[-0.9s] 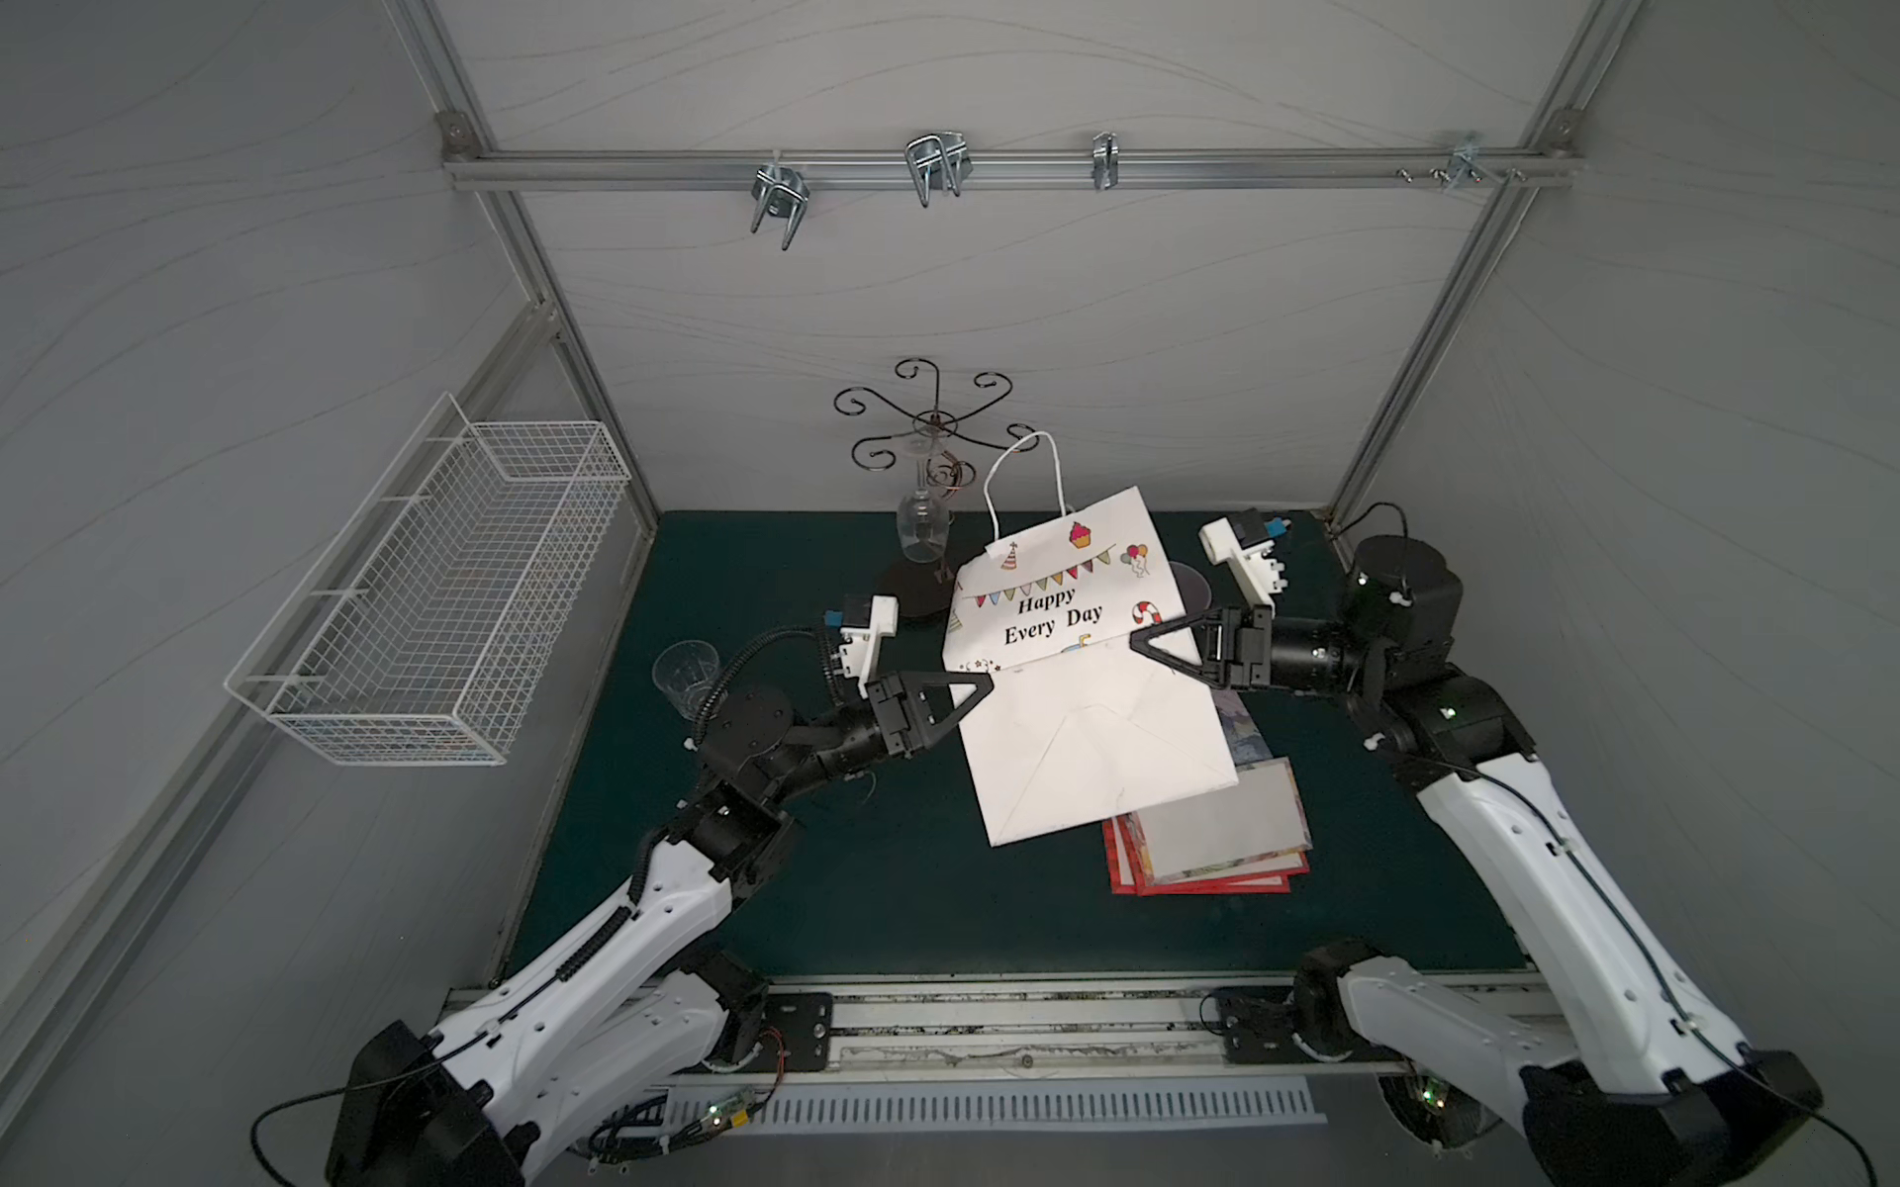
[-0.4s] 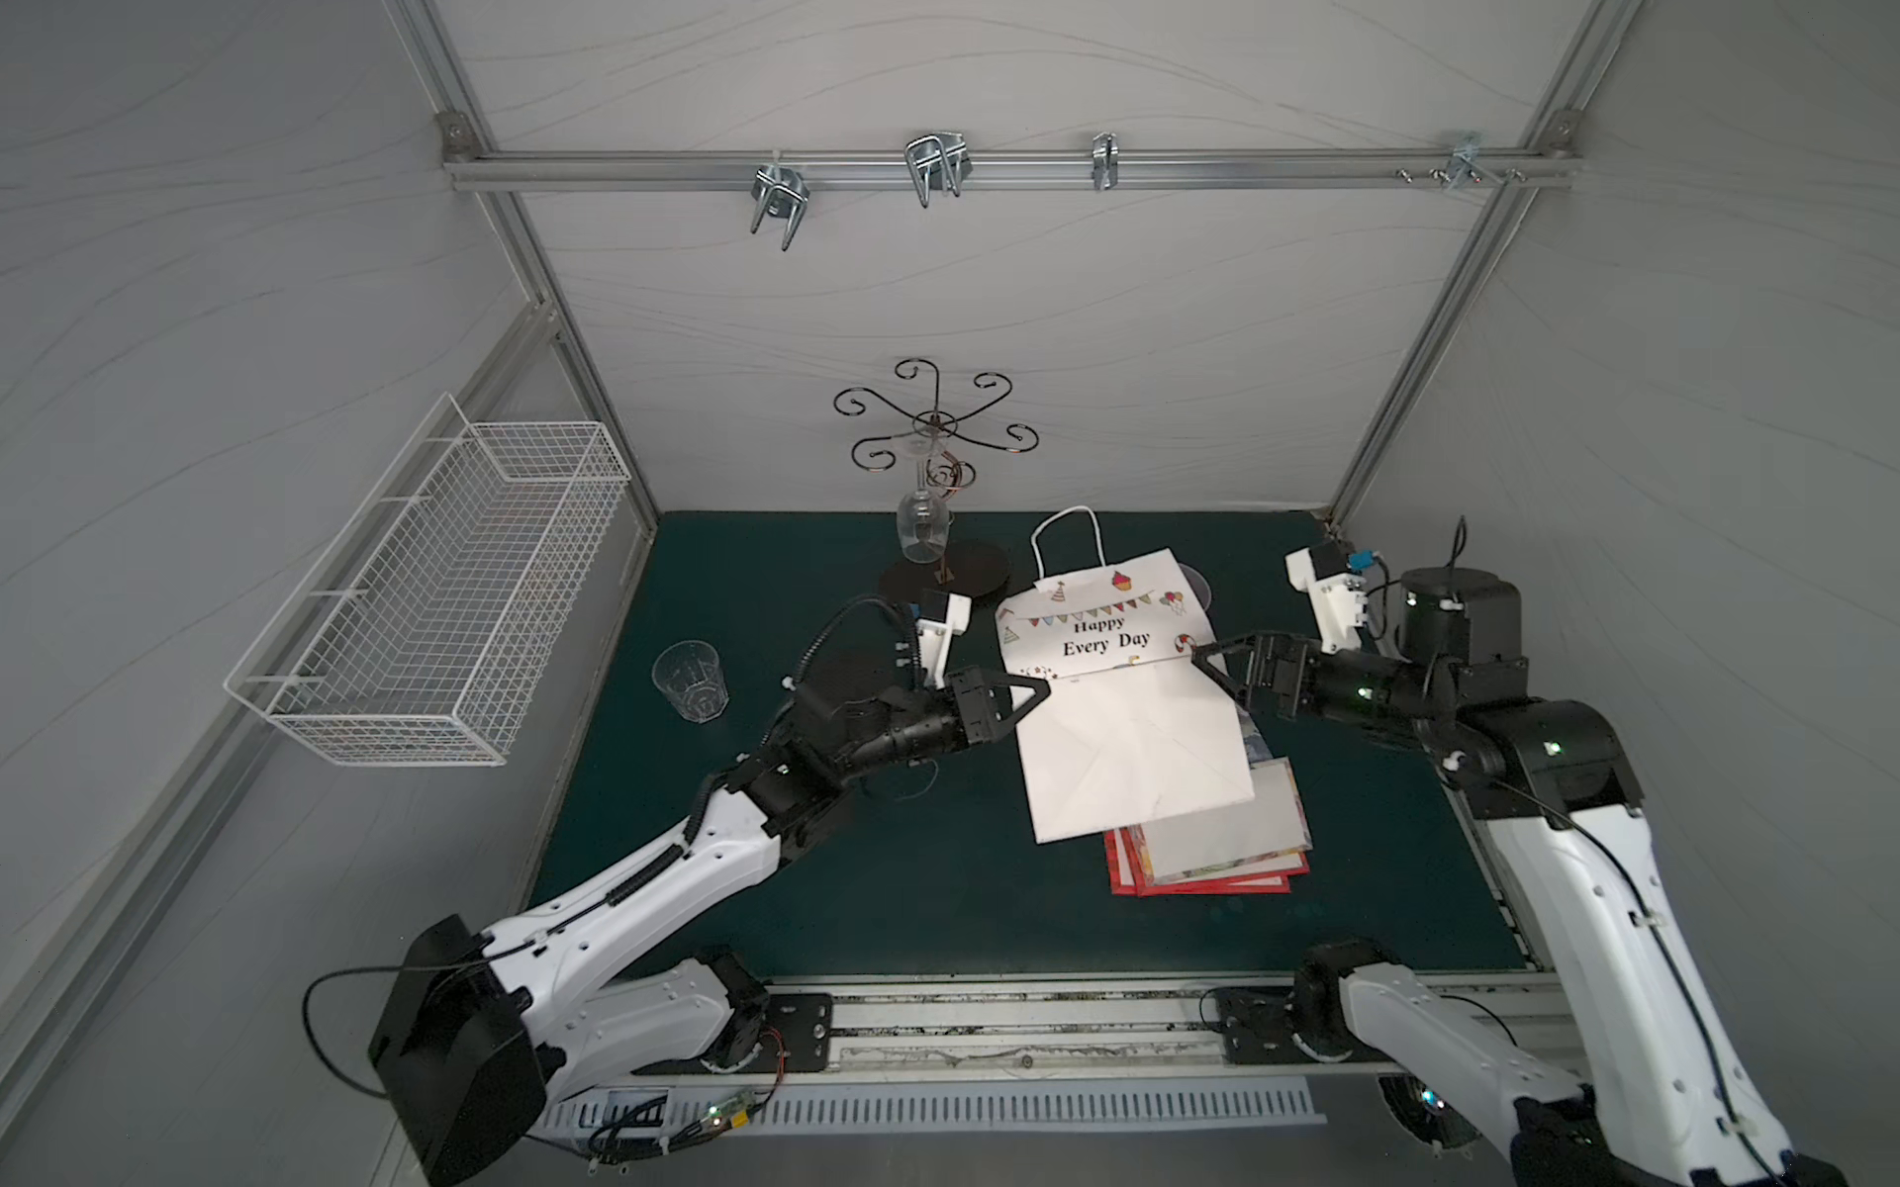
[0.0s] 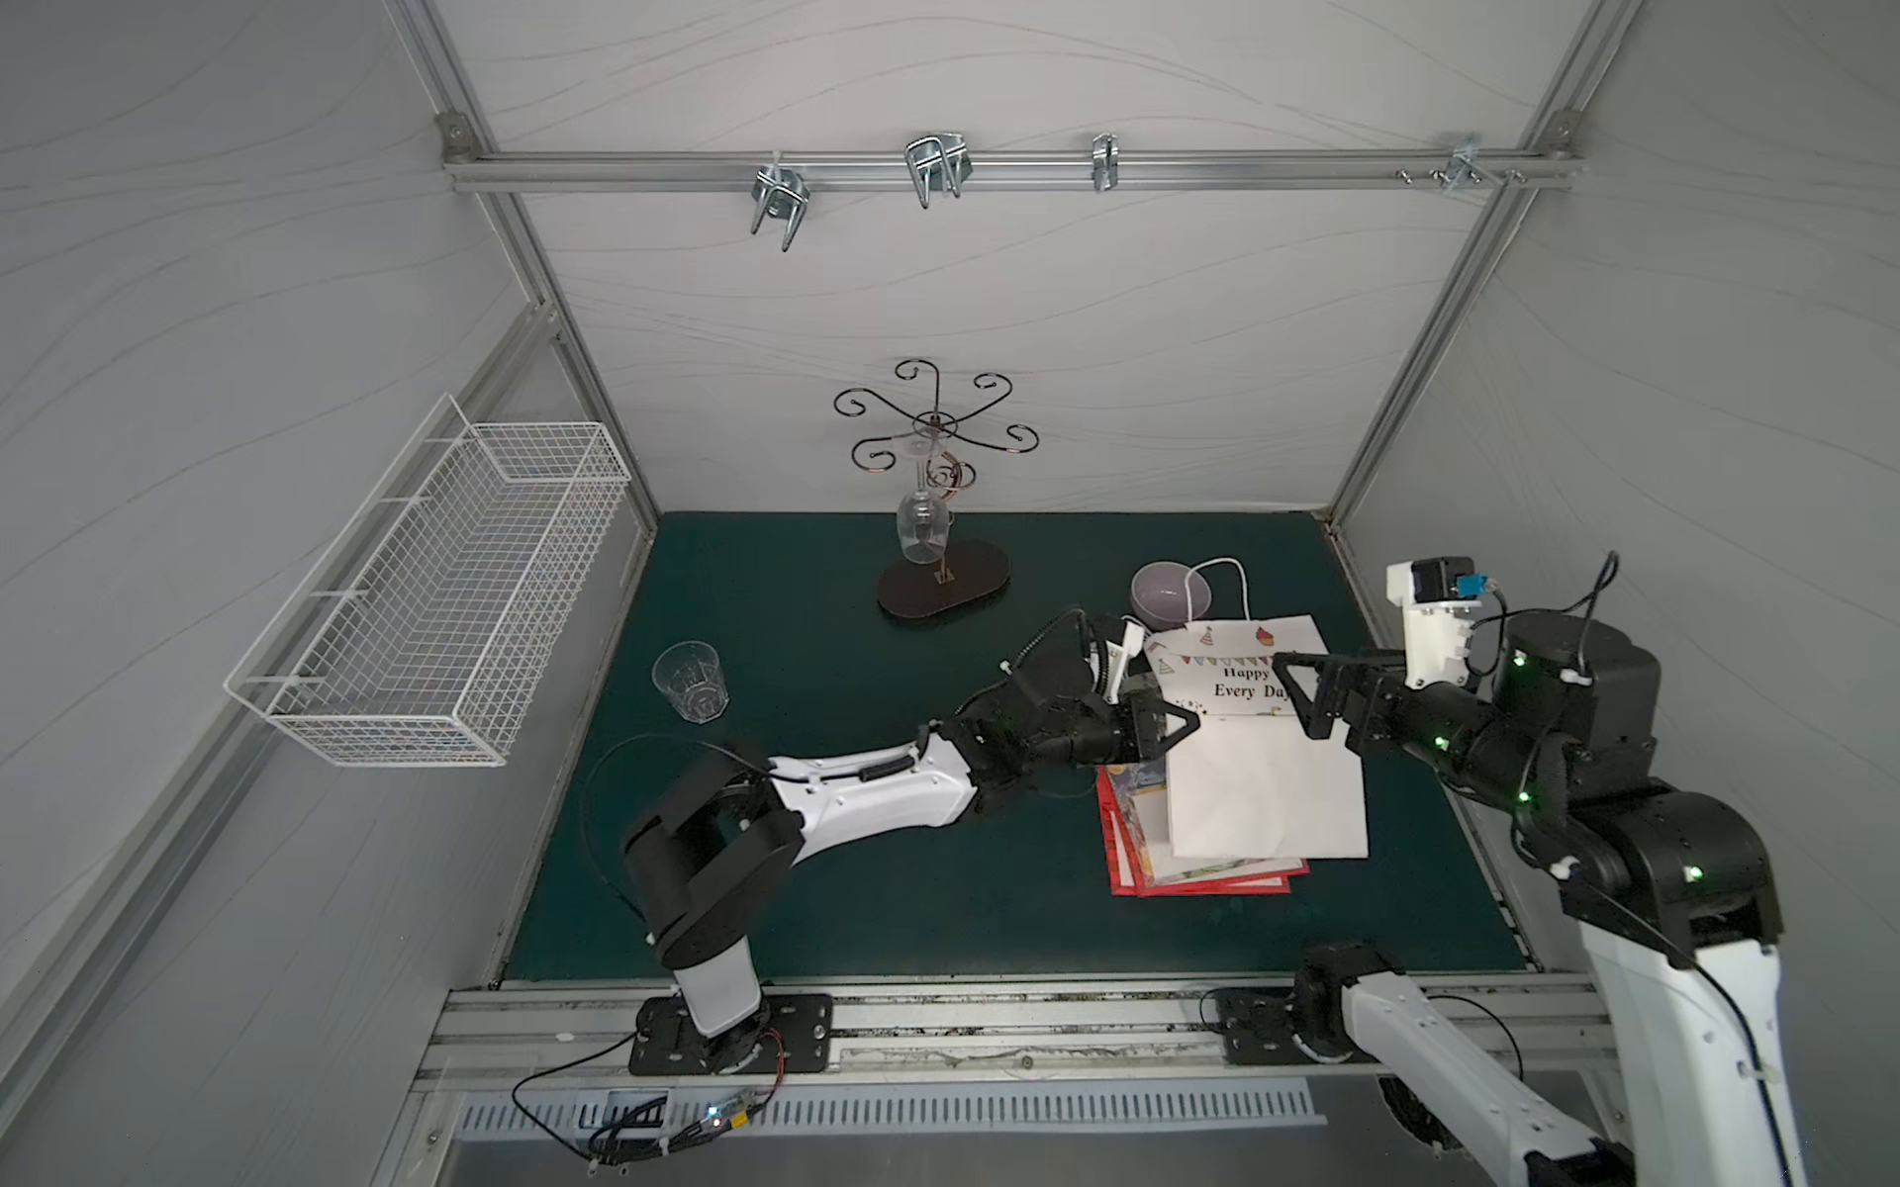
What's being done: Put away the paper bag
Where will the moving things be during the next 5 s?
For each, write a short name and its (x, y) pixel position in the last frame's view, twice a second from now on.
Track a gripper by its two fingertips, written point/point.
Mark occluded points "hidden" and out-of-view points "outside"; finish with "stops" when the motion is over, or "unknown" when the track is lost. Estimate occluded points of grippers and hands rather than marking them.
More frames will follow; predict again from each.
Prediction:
white "Happy Every Day" paper bag: (1256, 742) (1214, 751) (1220, 777) (1220, 777) (1220, 777) (1218, 778) (1210, 781) stops
robot's left gripper: (1197, 718)/(1197, 718) (1172, 740)/(1172, 740) (1097, 765)/(1142, 763) (1018, 720)/(1066, 711) (1012, 735)/(1055, 725) (998, 736)/(1038, 726) (983, 727)/(1021, 715) (975, 729)/(1014, 716) (876, 704)/(923, 686) (695, 728)/(766, 702) (726, 701)/(793, 688)
robot's right gripper: (1274, 657)/(1353, 653) (1257, 681)/(1332, 682) (1238, 692)/(1309, 698) (1245, 726)/(1318, 761) (1369, 838)/(1418, 905) (1374, 796)/(1424, 852) (1317, 793)/(1368, 841) (1306, 810)/(1352, 861) (1328, 760)/(1387, 823) (1229, 702)/(1296, 717) (1204, 676)/(1268, 678)

